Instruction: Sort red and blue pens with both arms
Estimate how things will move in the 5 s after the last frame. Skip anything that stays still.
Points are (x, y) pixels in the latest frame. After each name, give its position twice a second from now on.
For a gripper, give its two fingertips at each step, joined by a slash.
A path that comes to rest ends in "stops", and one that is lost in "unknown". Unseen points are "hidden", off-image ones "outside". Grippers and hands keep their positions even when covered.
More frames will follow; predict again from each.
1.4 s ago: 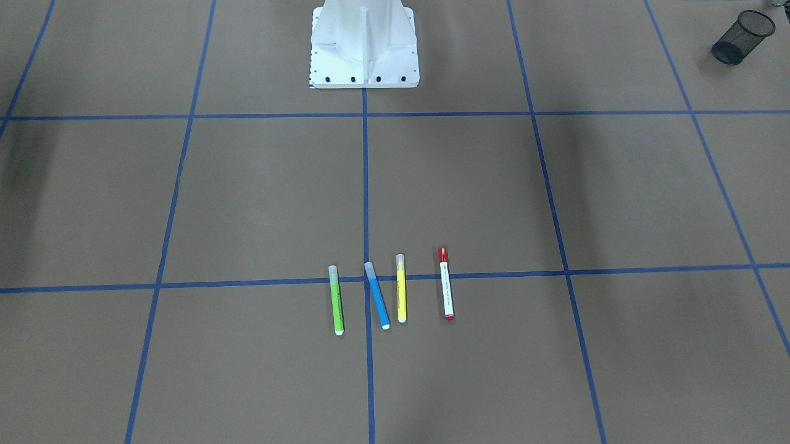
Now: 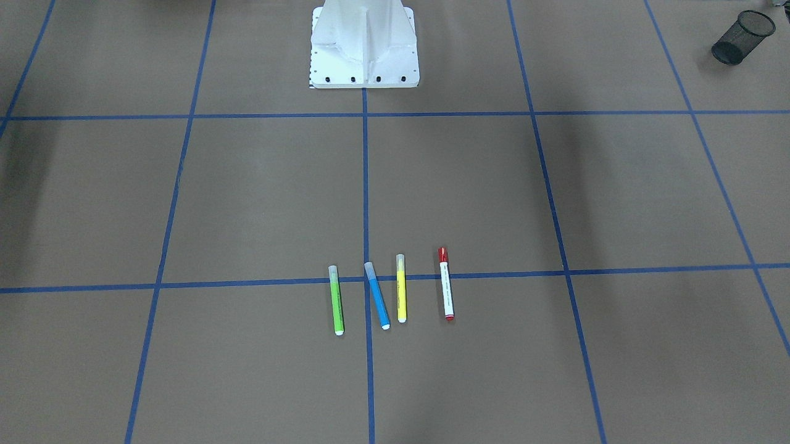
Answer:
robot's left gripper: outside outside outside outside (708, 248)/(651, 229) (585, 276)/(535, 258) (506, 283)/(460, 277) (467, 267)/(421, 264) (461, 270)/(419, 268) (454, 269)/(423, 268) (450, 268)/(425, 267)
robot's right gripper: outside outside outside outside outside (24, 248)/outside (84, 253)/(30, 261) (121, 257)/(67, 263) (141, 261)/(87, 268) stops

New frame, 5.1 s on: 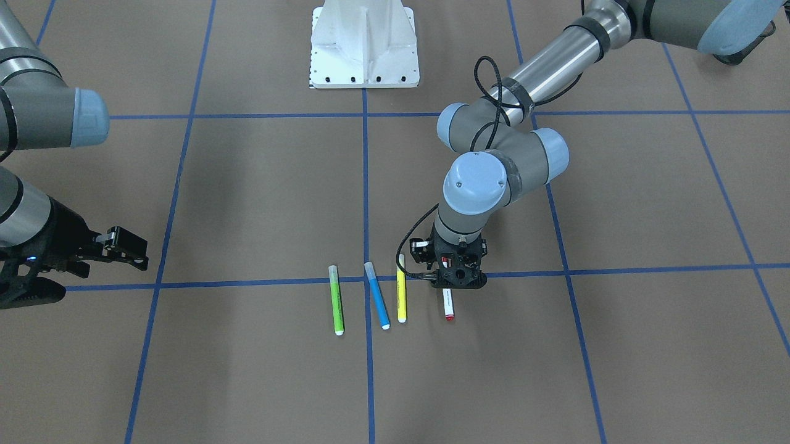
red and white marker pen: (446, 284) (455, 289) (464, 295) (502, 311) (540, 325) (557, 327) (573, 329) (577, 329) stops
robot's left gripper: (448, 268)/(427, 267) (444, 268)/(434, 268) (456, 273)/(448, 274) (490, 286)/(481, 287) (539, 299)/(529, 299) (565, 302)/(556, 302) stops
robot's right gripper: (144, 265)/(90, 272) (144, 265)/(90, 272) (169, 262)/(115, 272) (269, 256)/(217, 265) (356, 269)/(306, 280) (388, 272)/(344, 282) (386, 271)/(350, 279) (383, 270)/(352, 277) (376, 270)/(363, 273) stops

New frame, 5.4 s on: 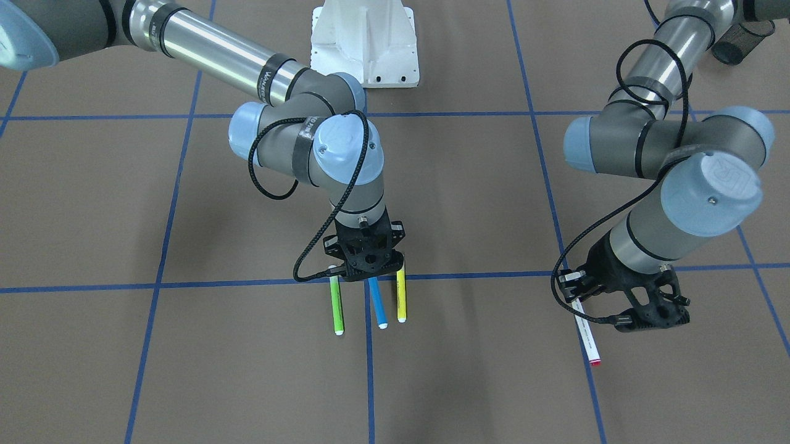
red and white marker pen: (583, 324) (668, 309) hidden hidden hidden hidden hidden hidden (781, 5) (765, 3) (758, 12)
blue marker pen: (375, 292) (236, 301) hidden hidden hidden hidden hidden hidden hidden hidden hidden
robot's left gripper: (576, 299)/(566, 299) (643, 280)/(634, 281) (760, 264)/(747, 264) outside outside outside outside outside/(789, 2) outside outside outside
robot's right gripper: (370, 262)/(361, 264) (249, 259)/(240, 261) (64, 278)/(51, 281) outside outside outside outside outside stops

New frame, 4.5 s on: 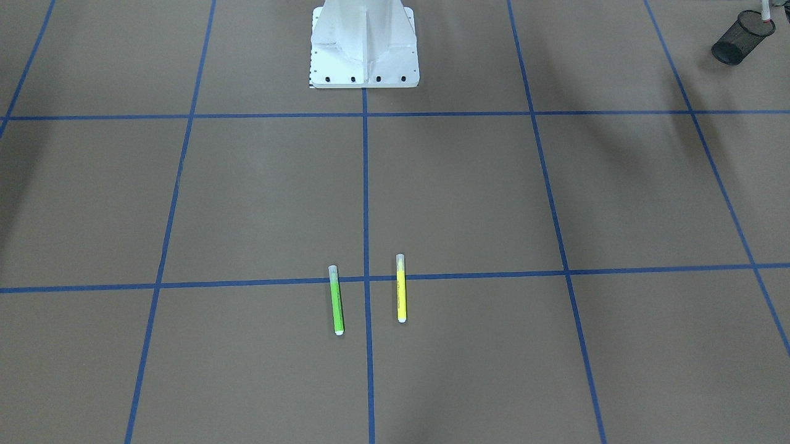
red and white marker pen: (765, 2) (758, 11) (752, 20) (747, 26) stops
robot's left gripper: outside outside outside outside/(779, 11) outside outside outside outside stops

